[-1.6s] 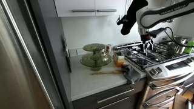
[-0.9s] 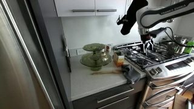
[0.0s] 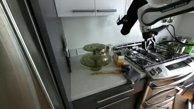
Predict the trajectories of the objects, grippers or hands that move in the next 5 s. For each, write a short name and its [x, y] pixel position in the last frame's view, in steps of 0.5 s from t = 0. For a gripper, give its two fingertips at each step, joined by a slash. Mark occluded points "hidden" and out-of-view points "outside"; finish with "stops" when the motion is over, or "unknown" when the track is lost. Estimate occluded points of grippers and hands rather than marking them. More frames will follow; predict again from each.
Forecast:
gripper: [154, 48]/[148, 52] [159, 41]/[152, 44] [159, 41]/[152, 45] [147, 47]/[142, 51] [134, 56]/[132, 61] [134, 56]/[132, 62] [128, 64]/[131, 70] [127, 72]/[132, 79] [127, 73]/[133, 81] [122, 80]/[130, 88] [120, 90]/[131, 98]

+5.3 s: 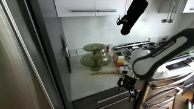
dark grey utensil drawer: [110, 95] [110, 95] [110, 95] [110, 95] [110, 95] [110, 95] [110, 96] [111, 97] [112, 99] stops
gripper: [119, 92]/[129, 101] [119, 93]/[128, 102] [120, 92]/[127, 102] [120, 92]/[126, 102] [120, 93]/[127, 103] [120, 93]/[127, 102] [121, 93]/[128, 102] [122, 95]/[129, 105] [126, 100]/outside [126, 100]/outside [125, 98]/[133, 108]

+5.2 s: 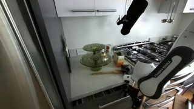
dark grey utensil drawer: [111, 98] [111, 98] [111, 98] [112, 98] [112, 98] [112, 98] [113, 99] [114, 100] [115, 100] stops
gripper: [125, 97]/[132, 107] [124, 96]/[131, 106] [123, 96]/[131, 107] [124, 97]/[132, 108] [126, 100]/outside [124, 98]/outside [126, 100]/outside [128, 103]/outside [130, 106]/outside [132, 108]/outside outside

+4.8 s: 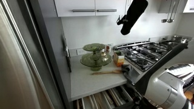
gripper: outside outside outside outside outside [132, 104]/outside [128, 101]/outside [127, 99]/outside [123, 91]/[122, 103] [123, 86]/[118, 93] [124, 75]/[117, 80]

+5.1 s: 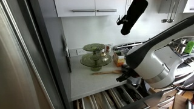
wooden spoon: [109, 72] [109, 72] [109, 72] [109, 72] [109, 72] [109, 72] [109, 73] [110, 73] [109, 75] [113, 79] [118, 88]
gripper: [124, 74]/[117, 80] [119, 70]/[113, 76] [115, 69]/[111, 76] [112, 67]/[109, 74] [112, 68]/[109, 74] [111, 68]/[108, 73] [112, 71]/[109, 75] [110, 72]/[109, 74] [108, 73]/[108, 75] [111, 77]/[111, 78] [116, 87]/[116, 89]

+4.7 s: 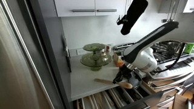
wooden spoon: [115, 83] [121, 91] [126, 98] [125, 96] [123, 95] [121, 95] [118, 94] [115, 94] [113, 96] [112, 97] [112, 98]
gripper: [114, 82]/[114, 83] [119, 91]/[119, 93] [125, 97]/[125, 99] [122, 93]/[122, 94] [120, 93]/[119, 95] [118, 94]/[117, 95] [115, 91]/[113, 91] [112, 91]/[110, 92] [110, 92]/[108, 93] [112, 92]/[106, 93] [118, 89]/[110, 92]

